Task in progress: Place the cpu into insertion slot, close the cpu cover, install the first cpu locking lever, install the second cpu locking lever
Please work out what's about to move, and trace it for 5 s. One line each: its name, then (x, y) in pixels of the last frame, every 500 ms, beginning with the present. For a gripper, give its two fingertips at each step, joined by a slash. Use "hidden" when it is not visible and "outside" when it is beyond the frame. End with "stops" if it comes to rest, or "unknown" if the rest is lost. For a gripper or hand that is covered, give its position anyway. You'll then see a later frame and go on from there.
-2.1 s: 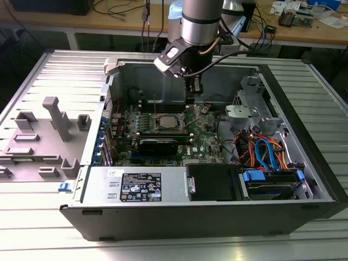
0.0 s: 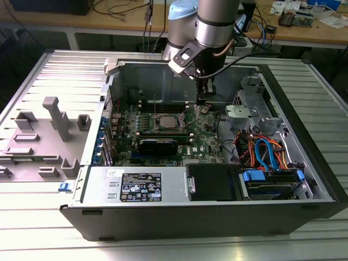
gripper: (200, 104)/(200, 104) (200, 104)/(200, 104) (200, 104)/(200, 104) (202, 105)/(202, 105) (203, 106)/(203, 106) (204, 106)/(204, 106) (204, 106)/(204, 106) (204, 106)/(204, 106) (204, 106)/(204, 106) (205, 107)/(205, 107) (205, 109)/(205, 109)

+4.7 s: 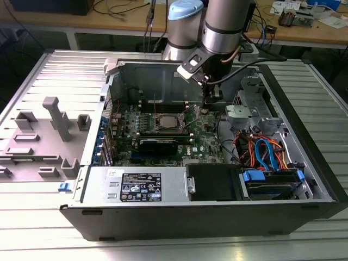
gripper: (205, 108)/(205, 107) (205, 111)/(205, 111) (204, 112)/(204, 112) (201, 112)/(201, 112) (200, 112)/(200, 112) (196, 112)/(196, 112) (195, 112)/(195, 112) (195, 112)/(195, 112) (194, 112)/(194, 112) (192, 112)/(192, 112) (191, 112)/(191, 112)

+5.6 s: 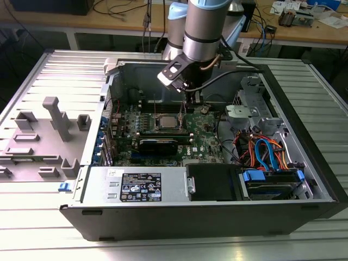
metal CPU socket cover: (183, 114) (182, 114) (178, 116) (169, 121) stops
gripper: (189, 112)/(189, 112) (188, 112)/(188, 112) (187, 112)/(187, 112) (185, 112)/(185, 112) (185, 112)/(185, 112) (183, 112)/(183, 112) (180, 112)/(180, 112) (175, 112)/(175, 112) (172, 112)/(172, 112) (169, 112)/(169, 112) (169, 112)/(169, 112)

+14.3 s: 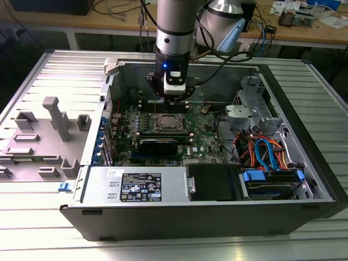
gripper: (168, 109)/(168, 109) (168, 109)/(168, 109) (168, 109)/(167, 109) (167, 109)/(167, 109) (167, 109)/(166, 109) (165, 109)/(165, 109) (164, 109)/(163, 109) (163, 109)/(163, 109) (162, 109)/(162, 109) (161, 109)/(161, 109) (158, 109)/(158, 109)

